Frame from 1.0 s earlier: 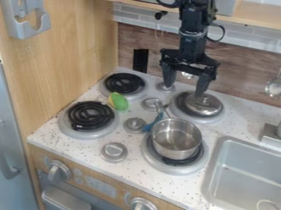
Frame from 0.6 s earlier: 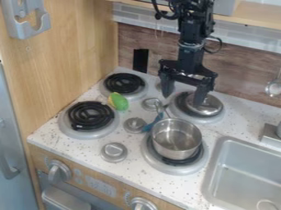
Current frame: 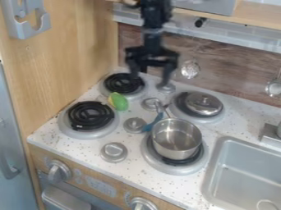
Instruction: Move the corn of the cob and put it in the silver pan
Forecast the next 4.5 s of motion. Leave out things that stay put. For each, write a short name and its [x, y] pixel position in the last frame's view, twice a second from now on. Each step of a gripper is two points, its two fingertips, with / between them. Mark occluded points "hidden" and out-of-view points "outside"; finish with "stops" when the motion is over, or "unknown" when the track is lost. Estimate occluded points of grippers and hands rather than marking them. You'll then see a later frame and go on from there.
green and yellow toy corn: [118, 101] [118, 101] [118, 100] [117, 100] [117, 100] [128, 89] [145, 70] [171, 92] [173, 116] [174, 131]
black robot gripper: [135, 79]/[164, 85] [107, 81]/[134, 83] [106, 94]/[131, 94] [105, 104]/[128, 102] [108, 104]/[127, 103] [119, 93]/[137, 94] [135, 74]/[155, 77] [159, 94]/[181, 99] [160, 117]/[184, 123] [160, 132]/[183, 139]

